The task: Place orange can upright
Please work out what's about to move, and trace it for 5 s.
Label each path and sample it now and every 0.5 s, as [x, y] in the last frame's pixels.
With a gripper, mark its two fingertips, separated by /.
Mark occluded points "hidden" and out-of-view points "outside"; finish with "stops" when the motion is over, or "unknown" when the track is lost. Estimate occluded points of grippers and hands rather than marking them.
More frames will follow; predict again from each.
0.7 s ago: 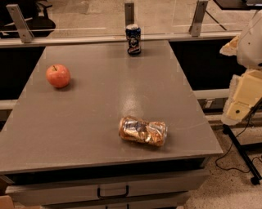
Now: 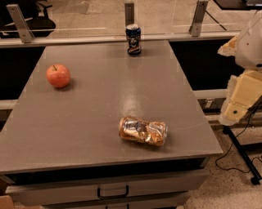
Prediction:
orange can: [143, 131] [143, 131] [143, 131] [143, 131] [143, 131] [144, 128] [145, 124] [147, 108] [153, 84] [150, 78] [145, 80]
robot gripper: [225, 122]/[219, 52] [195, 132]/[191, 66] [173, 140]/[171, 79] [155, 146]/[156, 90] [137, 153]/[141, 102] [133, 144]/[138, 109] [129, 135]/[135, 116] [131, 117]/[137, 97] [137, 90]/[142, 70] [135, 81]/[139, 61] [133, 82]/[137, 61]

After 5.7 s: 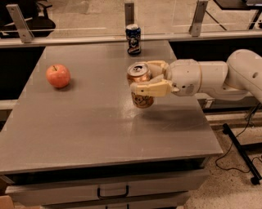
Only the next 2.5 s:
orange can: [140, 85] [141, 91] [141, 97] [144, 101] [146, 101] [146, 101]
robot gripper: [132, 88]/[137, 67] [134, 95]/[136, 72] [135, 103]/[134, 78] [141, 114]/[134, 79] [162, 120]/[150, 68] [177, 118]/[165, 61]

